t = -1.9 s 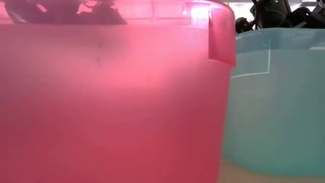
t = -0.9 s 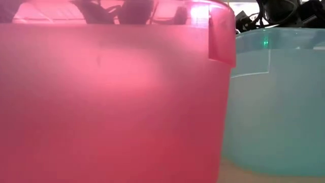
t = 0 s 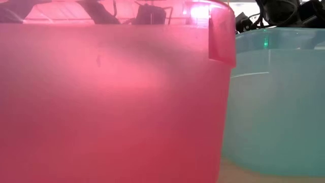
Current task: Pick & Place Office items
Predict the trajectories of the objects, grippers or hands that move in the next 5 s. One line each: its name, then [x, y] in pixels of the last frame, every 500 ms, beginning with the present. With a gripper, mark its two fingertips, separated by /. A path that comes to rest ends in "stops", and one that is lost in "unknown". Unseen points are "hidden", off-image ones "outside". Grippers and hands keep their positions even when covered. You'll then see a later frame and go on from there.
left gripper: [183, 91]/[192, 90] [183, 91]/[192, 90] [183, 86]/[192, 85] [177, 74]/[186, 72] [171, 61]/[180, 59] [70, 39]/[80, 39] [16, 56]/[26, 56] [18, 81]/[30, 81] [20, 101]/[33, 101] [14, 104]/[41, 104] [9, 79]/[40, 79]
right gripper: [218, 82]/[234, 85] [218, 82]/[234, 85] [221, 76]/[236, 79] [239, 73]/[256, 74] [258, 69]/[275, 70] [262, 69]/[279, 69] stops

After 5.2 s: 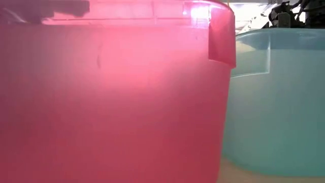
left gripper: [8, 66]/[38, 66] outside outside outside [20, 74]/[46, 74] [33, 86]/[56, 86] [46, 94]/[69, 94] stops
right gripper: [262, 69]/[279, 69] [262, 69]/[279, 69] [262, 69]/[279, 69] [262, 70]/[279, 70] [262, 71]/[279, 71] [262, 71]/[279, 71] [262, 71]/[279, 71] [262, 76]/[279, 76] [266, 83]/[284, 83] [273, 82]/[288, 82] [276, 81]/[285, 81]

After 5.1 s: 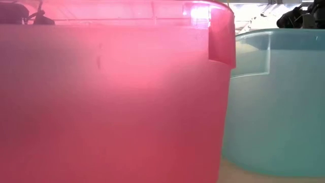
left gripper: [46, 94]/[69, 94] [46, 94]/[69, 94] [46, 92]/[69, 92] [46, 91]/[69, 91] [56, 94]/[79, 94] [99, 94]/[122, 94] [127, 104]/[147, 104] [132, 114]/[149, 114] [136, 118]/[148, 118] [132, 106]/[140, 106] [119, 79]/[127, 79]

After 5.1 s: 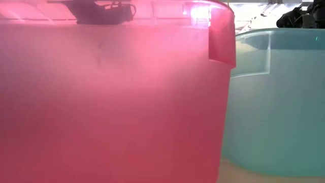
left gripper: [117, 74]/[124, 74] [117, 70]/[124, 70] [117, 66]/[124, 66] [117, 66]/[124, 66] [122, 66]/[129, 66] [122, 66]/[129, 66] [122, 66]/[129, 66] [123, 65]/[130, 65] [120, 60]/[128, 60] [104, 45]/[113, 45] [63, 46]/[75, 46]
right gripper: [277, 81]/[284, 81] [278, 70]/[291, 70] [279, 58]/[297, 58] [272, 64]/[289, 64] [254, 79]/[272, 81] [200, 81]/[218, 84] [179, 83]/[196, 86] [175, 86]/[189, 88] [177, 86]/[188, 87] [183, 64]/[193, 65] [208, 24]/[221, 24]

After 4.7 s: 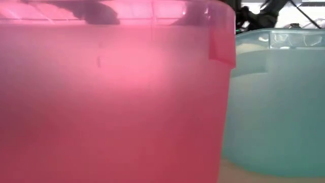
small teal item: hidden [230, 3] hidden [317, 18] hidden hidden hidden hidden hidden hidden hidden
left gripper: [96, 38]/[107, 38] [41, 51]/[53, 51] [33, 58]/[56, 58] [33, 58]/[56, 58] [33, 58]/[56, 58] [34, 58]/[57, 58] [36, 59]/[59, 59] [52, 69]/[74, 69] [89, 88]/[112, 88] [127, 107]/[149, 106] [141, 121]/[161, 119]
right gripper: [185, 53]/[196, 55] [223, 4]/[238, 4] outside [308, 19]/[321, 15] outside outside outside [266, 36]/[286, 36] [259, 44]/[279, 44] [259, 47]/[279, 47] [259, 48]/[279, 48]

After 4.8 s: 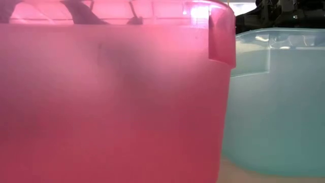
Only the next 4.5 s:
left gripper: [140, 119]/[160, 117] [142, 125]/[162, 122] [142, 127]/[162, 125] [145, 127]/[160, 126] [148, 127]/[156, 126] [148, 127]/[156, 126] [129, 107]/[138, 106] [128, 77]/[137, 76] [135, 55]/[144, 54] [154, 45]/[164, 44]
right gripper: [259, 48]/[279, 48] [259, 48]/[279, 48] [259, 48]/[279, 48] [259, 48]/[279, 48] [259, 48]/[279, 48] [259, 48]/[279, 48] [259, 49]/[279, 49] [259, 50]/[279, 50] [251, 55]/[272, 55] [232, 64]/[253, 64]

